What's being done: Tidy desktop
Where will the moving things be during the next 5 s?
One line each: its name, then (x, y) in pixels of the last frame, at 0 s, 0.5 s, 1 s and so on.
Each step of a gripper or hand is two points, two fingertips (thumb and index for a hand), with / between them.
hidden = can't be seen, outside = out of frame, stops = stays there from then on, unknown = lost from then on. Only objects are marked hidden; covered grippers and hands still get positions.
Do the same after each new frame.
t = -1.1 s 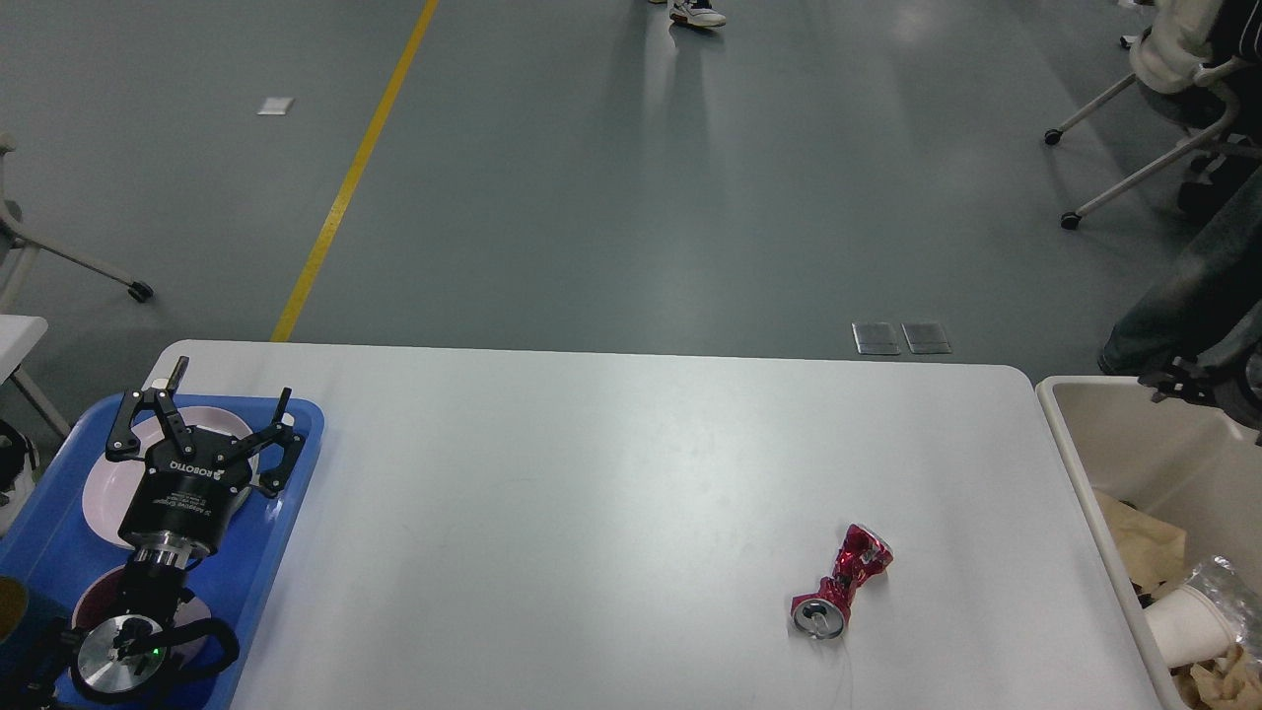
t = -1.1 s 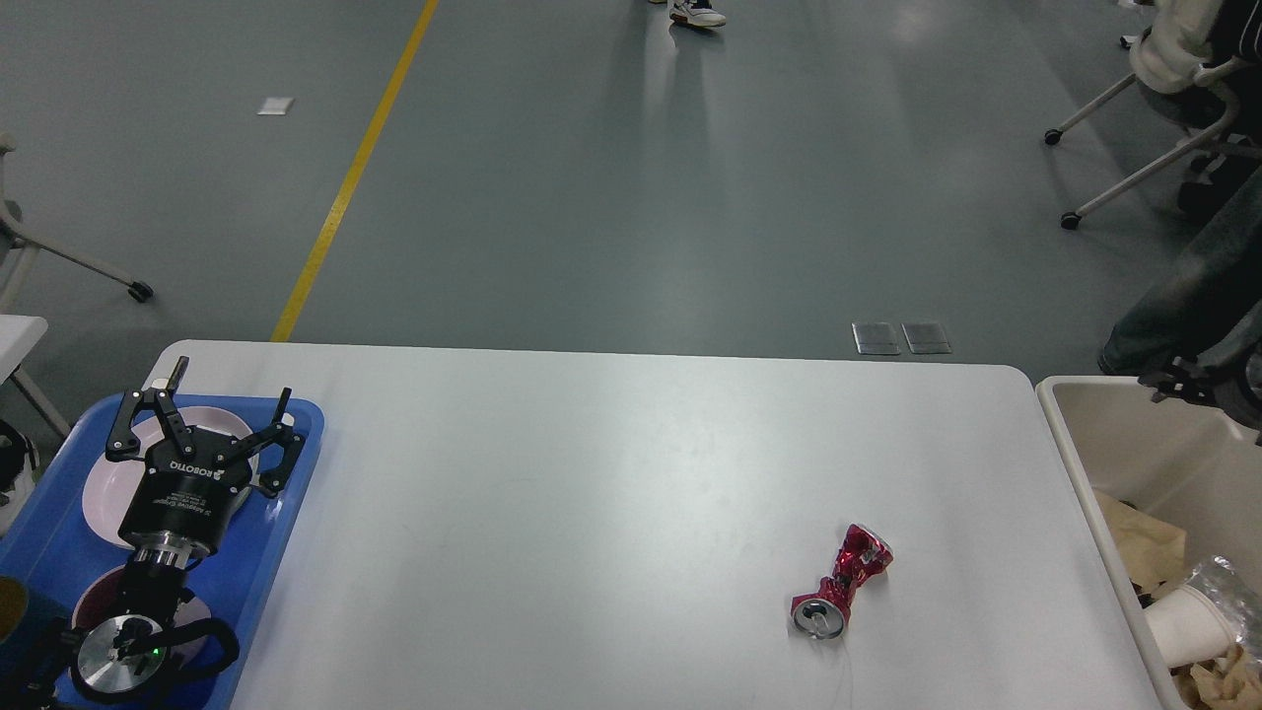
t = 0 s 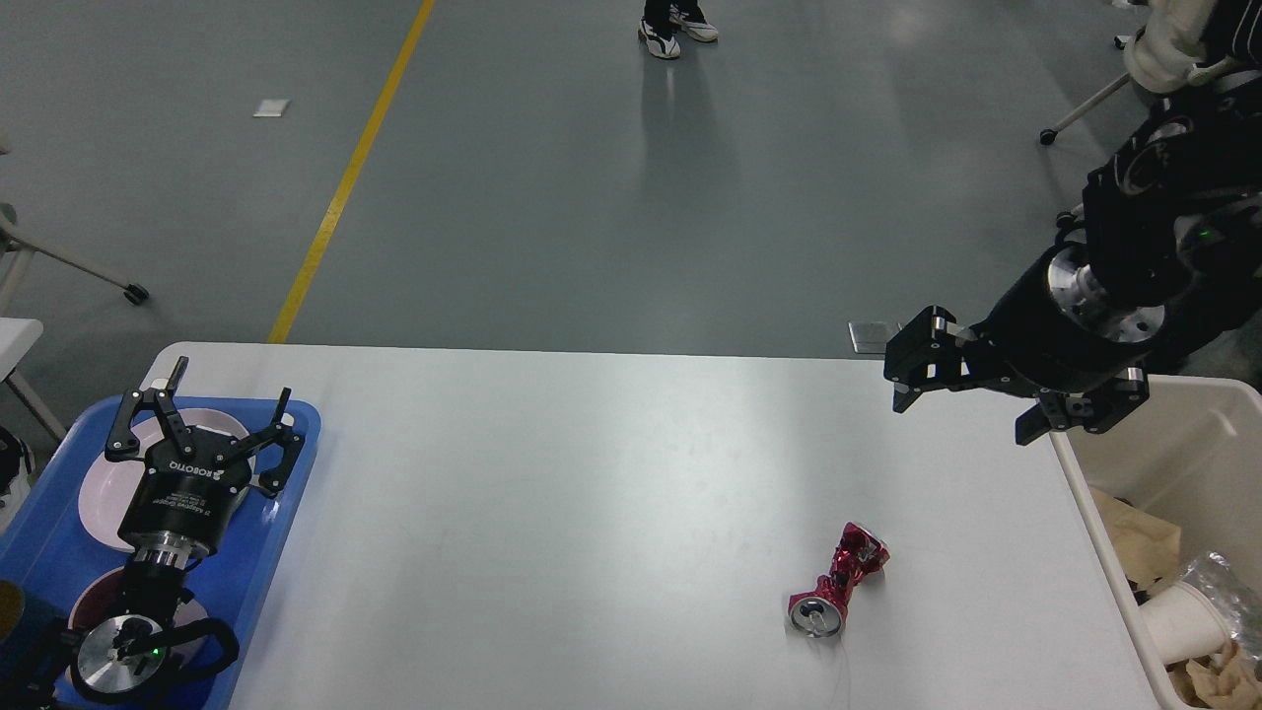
crushed red can: (842, 580) (842, 580) (842, 580) (842, 580) (842, 580) (854, 571) (914, 532) (990, 498) (1093, 523) (1195, 547) (1258, 562)
robot's right gripper: (877, 416)/(985, 448) (773, 522)/(855, 554) (787, 554)/(860, 586) (804, 562)/(864, 590) (826, 580)/(835, 585) (840, 590)/(840, 590) (872, 560)/(872, 560) (971, 484)/(971, 484) (1053, 445)/(1053, 445) outside (1260, 607)/(1260, 607)

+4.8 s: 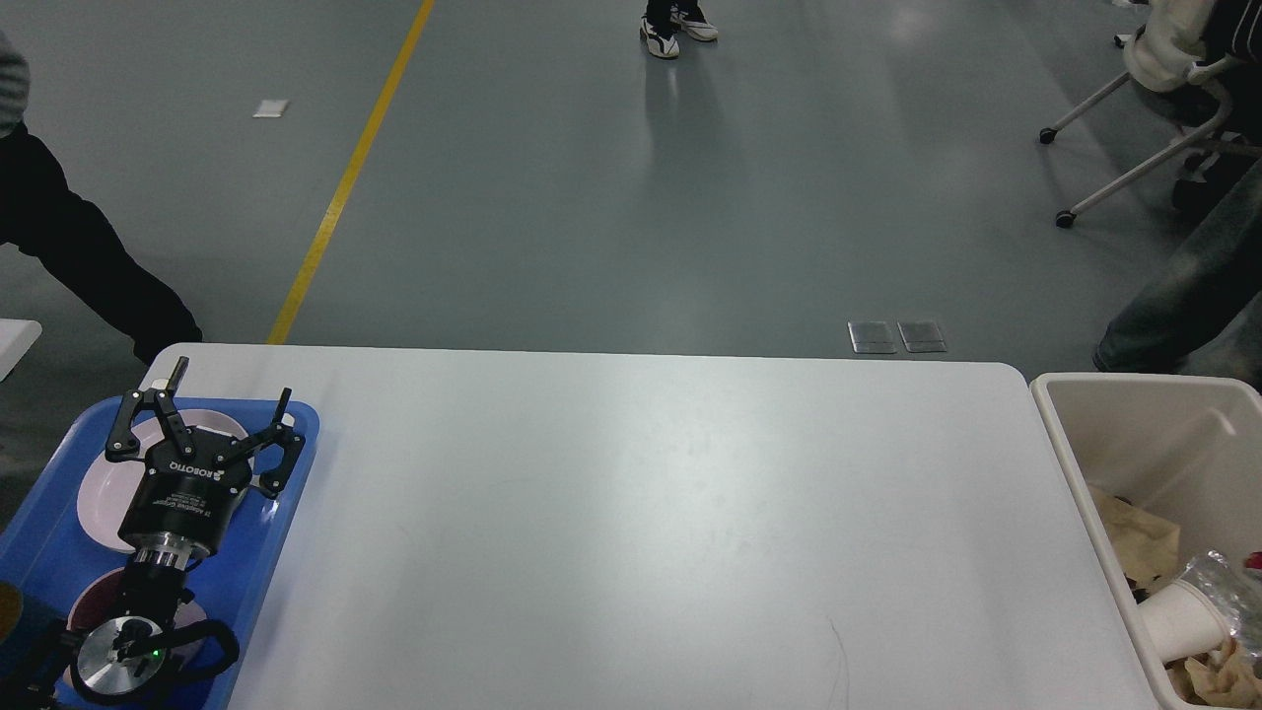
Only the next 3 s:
crushed red can: (1258, 562) hidden (1209, 678) (1217, 669) (1223, 676) hidden hidden
grey wheeled office chair: hidden (89, 197) (113, 181) (205, 158) (304, 167) (358, 177) (445, 191)
human hand on the left: outside (93, 229)/(101, 241) (94, 235)/(101, 249) (89, 223)/(83, 241) (95, 184)/(91, 202) (152, 208)/(146, 226) (258, 264)/(250, 280)
human hand on the right: outside (30, 179)/(45, 195) (49, 191)/(63, 206) (78, 197)/(90, 217) (92, 178)/(98, 196) (150, 204)/(156, 222) (260, 252)/(266, 270)
robot's right gripper: outside (1258, 641)/(1258, 641) (1226, 611)/outside outside (1188, 248)/(1116, 311) (1087, 316)/(1009, 361) (1099, 331)/(1019, 371)

